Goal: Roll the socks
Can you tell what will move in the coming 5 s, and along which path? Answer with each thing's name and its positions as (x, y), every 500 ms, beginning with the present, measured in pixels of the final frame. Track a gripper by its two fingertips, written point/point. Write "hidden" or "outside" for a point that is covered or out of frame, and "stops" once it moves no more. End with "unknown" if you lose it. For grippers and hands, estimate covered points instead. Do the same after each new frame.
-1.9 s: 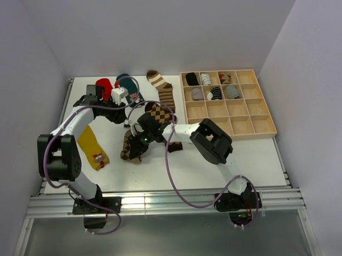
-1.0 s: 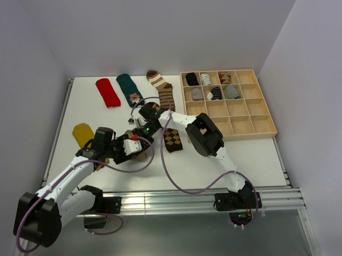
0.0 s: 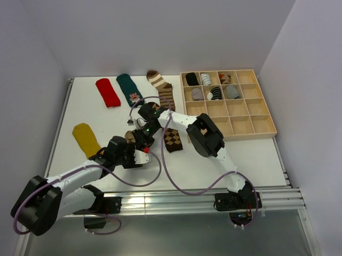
robot's left gripper: (135, 148)/(137, 160) (138, 154)/(138, 156) (142, 155)/(142, 157) (135, 153)/(135, 155) (133, 151)/(133, 152) (132, 153)/(132, 154) (133, 154)/(133, 155) (133, 154)/(133, 155) (134, 147)/(134, 149) (130, 143)/(131, 145) (129, 142)/(130, 144)
robot's right gripper: (139, 156)/(140, 156) (141, 155)/(142, 154) (149, 154)/(155, 151) (160, 145)/(167, 142) (145, 154)/(152, 145) (136, 160)/(142, 149) (135, 158)/(140, 146) (137, 154)/(137, 153) (139, 151)/(140, 149) (146, 156)/(147, 153) (146, 156)/(147, 154)

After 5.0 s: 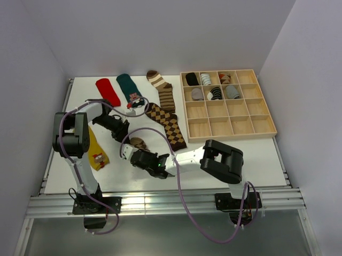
robot's left gripper: (130, 143)/(131, 144) (136, 145)/(137, 146) (139, 145)/(140, 145) (140, 138)/(143, 140) (127, 118)/(131, 121) (113, 120)/(119, 126) (124, 143)/(128, 156) (131, 146)/(134, 161) (133, 146)/(134, 154) (138, 146)/(138, 147) (139, 143)/(139, 145)
robot's right gripper: (146, 156)/(147, 154) (146, 158)/(147, 155) (142, 158)/(143, 156) (140, 155)/(141, 154) (138, 155)/(140, 153) (137, 154)/(139, 153) (138, 153)/(139, 152) (138, 153)/(140, 152) (138, 154)/(140, 153) (146, 152)/(153, 148) (161, 145)/(170, 141)

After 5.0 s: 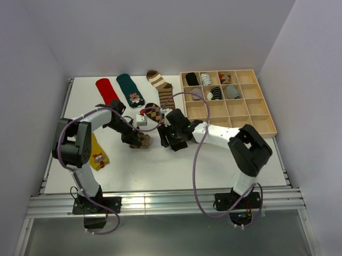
tan and brown argyle sock: (139, 141) (139, 142) (139, 144) (138, 145) (136, 147) (135, 148) (134, 149) (134, 150) (135, 148) (136, 145) (139, 139)
robot's left gripper: (139, 143)/(139, 145) (139, 145)/(139, 146) (139, 149)/(139, 149) (139, 151)/(139, 151) (138, 153)/(138, 153) (137, 154)/(138, 154) (136, 157)/(137, 157) (135, 157)/(136, 157) (133, 152)/(135, 153) (127, 130)/(130, 132) (120, 114)/(123, 115)
robot's right gripper: (162, 144)/(170, 140) (153, 147)/(162, 138) (143, 153)/(150, 141) (138, 156)/(143, 142) (139, 159)/(143, 146) (139, 161)/(142, 147) (137, 160)/(139, 149) (137, 160)/(139, 151) (137, 156)/(139, 149) (136, 150)/(139, 144) (140, 144)/(144, 140)

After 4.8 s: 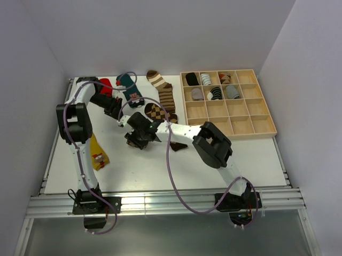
tan and brown argyle sock: (136, 141) (143, 136) (157, 112) hidden hidden (233, 109) stops
robot's left gripper: (123, 120)/(125, 121) (117, 105)/(120, 107) (117, 106)/(120, 107) (116, 101)/(119, 103) (118, 97)/(120, 100) (118, 96)/(121, 99) (118, 97)/(121, 99) (120, 99)/(123, 102) (109, 85)/(119, 89) (93, 83)/(112, 88) (140, 114)/(154, 127)
robot's right gripper: (138, 146)/(141, 141) (143, 140)/(148, 136) (152, 116)/(157, 113) (212, 92)/(219, 91) (239, 102)/(245, 101) (234, 111)/(240, 109) (231, 111)/(237, 110) (232, 112)/(238, 113) (230, 111)/(241, 112) (235, 101)/(246, 104) (222, 99)/(234, 102)

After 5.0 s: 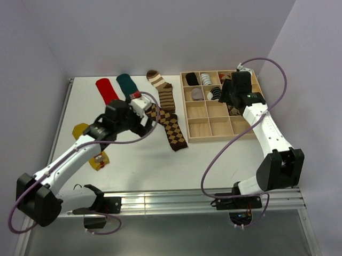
dark brown and orange argyle sock: (167, 125) (167, 125) (167, 125) (167, 125) (163, 125) (159, 139) stops
robot's left gripper: (138, 114)/(152, 126) (164, 137)/(172, 151) (173, 142)/(178, 152) (176, 144)/(178, 149) (165, 147)/(165, 147) (151, 162)/(151, 162) (155, 162)/(155, 162) (160, 161)/(160, 161) stops
robot's right gripper: (223, 98)/(236, 101) (211, 104)/(224, 106) (212, 106)/(223, 108) (212, 106)/(223, 108) (203, 111)/(212, 111) (182, 128)/(191, 126) (182, 145)/(190, 143) (175, 152)/(181, 149) (161, 158)/(165, 155) (160, 158)/(165, 154) (162, 158)/(163, 158)

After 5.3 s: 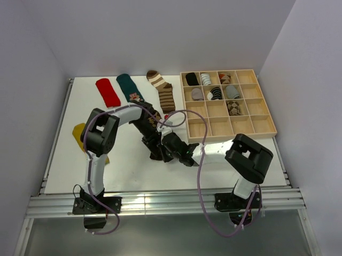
dark brown and orange argyle sock: (158, 133) (155, 131) (153, 130) (153, 129) (153, 129) (153, 131) (153, 134) stops
robot's left gripper: (156, 154)/(158, 155) (140, 136)/(144, 140) (146, 143)/(150, 153) (151, 145)/(153, 156) (155, 146)/(157, 153) (158, 148)/(158, 149) (154, 157)/(154, 157) stops
robot's right gripper: (161, 154)/(161, 154) (157, 151)/(157, 151) (156, 150)/(156, 150) (157, 150)/(157, 150) (157, 150)/(157, 150) (159, 147)/(163, 146) (171, 133)/(179, 133) (178, 137)/(186, 137) (157, 157)/(163, 151) (154, 162)/(159, 157) (156, 158)/(156, 158)

